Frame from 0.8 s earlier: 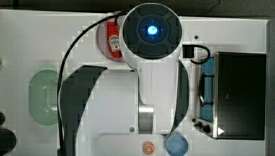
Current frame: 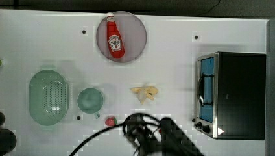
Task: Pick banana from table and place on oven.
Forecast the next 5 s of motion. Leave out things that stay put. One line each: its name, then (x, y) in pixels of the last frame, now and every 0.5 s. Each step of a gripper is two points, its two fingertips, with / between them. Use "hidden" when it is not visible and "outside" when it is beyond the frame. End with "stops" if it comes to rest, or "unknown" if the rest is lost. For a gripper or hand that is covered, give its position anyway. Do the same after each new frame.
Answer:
peeled toy banana: (145, 93) (145, 93) (145, 93) (145, 93) (145, 93) (145, 91) (147, 86) (166, 85) (204, 98) hidden hidden
gripper: (164, 150)/(141, 123) (157, 108)/(141, 89) (153, 101)/(141, 85) (153, 102)/(142, 88) (149, 101)/(142, 92) (147, 95)/(142, 89) (149, 88)/(143, 81) (169, 89)/(162, 79) (211, 107)/(206, 98) (244, 103)/(237, 96) (243, 91)/(235, 84)

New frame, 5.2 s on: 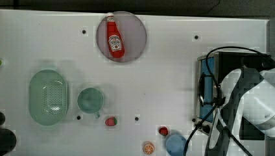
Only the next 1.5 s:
gripper: (247, 94)/(235, 83) (252, 106)/(233, 91) (258, 110)/(232, 92) (193, 106)/(165, 84)

